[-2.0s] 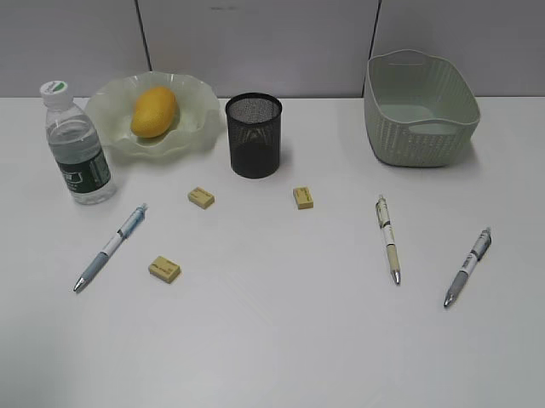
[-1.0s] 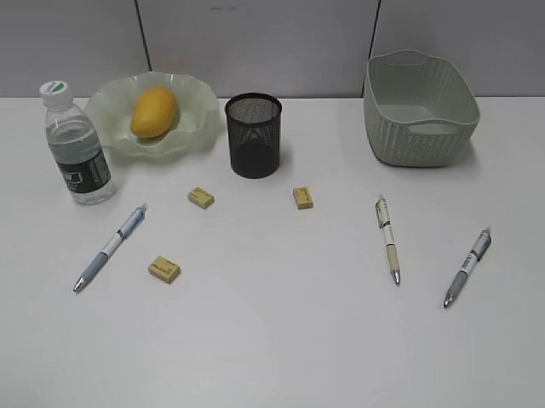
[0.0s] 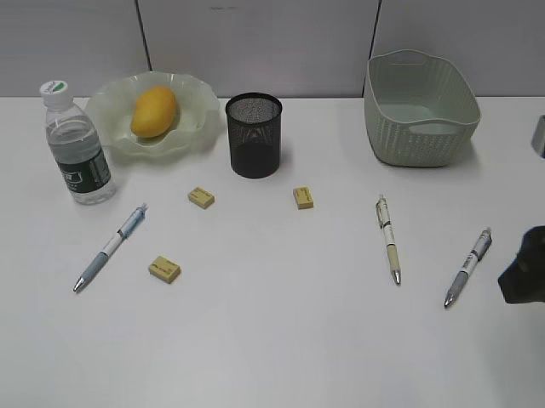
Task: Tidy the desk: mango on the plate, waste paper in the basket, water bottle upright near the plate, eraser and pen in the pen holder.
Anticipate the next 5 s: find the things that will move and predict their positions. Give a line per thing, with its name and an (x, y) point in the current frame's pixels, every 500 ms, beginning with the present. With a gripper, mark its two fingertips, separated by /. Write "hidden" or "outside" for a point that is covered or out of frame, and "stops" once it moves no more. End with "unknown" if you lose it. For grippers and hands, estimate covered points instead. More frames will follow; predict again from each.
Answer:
gray and white pen: (468, 267) (468, 267) (468, 267) (468, 267) (469, 269) (481, 233) (439, 85) hidden (268, 2) (260, 39) (251, 85)
robot's right gripper: (515, 290)/outside (463, 250)/(516, 255) (469, 254)/(516, 270) (463, 261)/(497, 275) (472, 263)/(482, 267) (481, 241)/(491, 244) (448, 65)/(457, 68) outside outside (255, 36)/(263, 35) (251, 90)/(259, 88)

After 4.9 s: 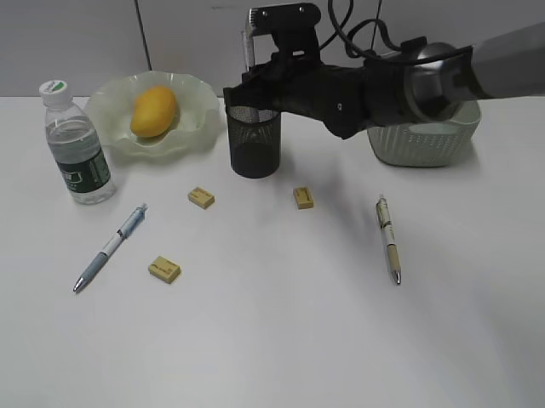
gray and white pen: (251, 81) (251, 100) (251, 120) stops
robot's right gripper: (251, 80)/(258, 79) (242, 93)/(267, 87) (247, 55)/(282, 48) (316, 189)/(350, 175) (370, 181)/(407, 163) (425, 60)/(474, 45) (525, 167)/outside outside outside outside outside

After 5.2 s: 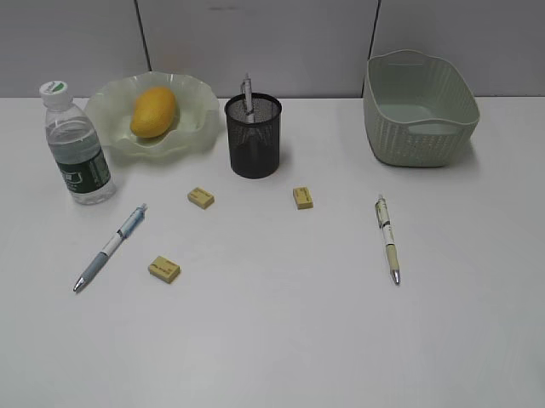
blue and white pen: (111, 247) (111, 247) (111, 247) (111, 247) (111, 247) (111, 247) (111, 247) (107, 247) (110, 236) (151, 162) (193, 88)
robot's left gripper: outside outside outside outside (18, 220)/(60, 234) (80, 207)/(116, 218) (95, 222)/(128, 233) (98, 238)/(127, 246) (98, 239)/(113, 243) (99, 242)/(106, 244) (169, 113)/(176, 114)

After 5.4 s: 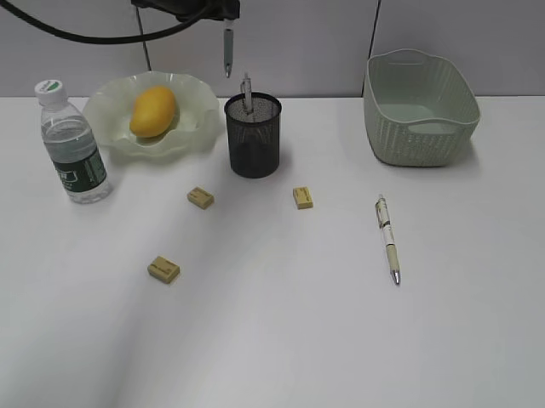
blue and white pen: (229, 24) (244, 51) (258, 78) (258, 94) (259, 109) (259, 122) stops
robot's left gripper: (229, 12)/(236, 11) (255, 50)/(261, 50) (255, 78)/(261, 78) (247, 86)/(265, 87) (229, 55)/(253, 56) (142, 120)/(186, 134) (100, 121)/(148, 137) (2, 204)/(53, 227) outside outside outside

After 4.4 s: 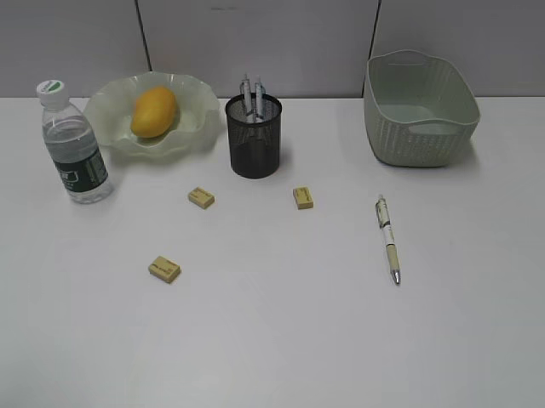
beige and white pen: (388, 239) (388, 239) (388, 239) (388, 239) (388, 239) (388, 239) (388, 239) (388, 239) (375, 209) (360, 179) (346, 148)
robot's right gripper: outside outside outside outside (530, 257)/outside (403, 244)/(448, 234) (390, 241)/(431, 240) (385, 225)/(419, 226) (384, 242)/(409, 243) (389, 238)/(397, 238) (346, 156)/(355, 156)

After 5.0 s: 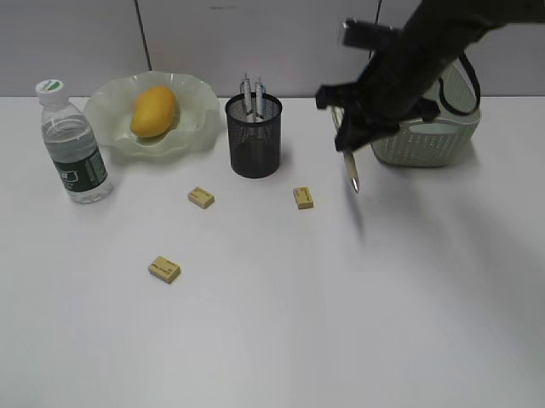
beige and white pen: (345, 145) (307, 120) (269, 95) (239, 79) (242, 100) (245, 122) stops
robot's right gripper: (339, 141)/(347, 142) outside (237, 6)/(245, 5) (239, 86)/(246, 85) (234, 94)/(253, 91) (236, 46)/(263, 41) (299, 133)/(323, 123) (320, 142)/(349, 130) (395, 164)/(432, 148) (520, 251)/outside outside

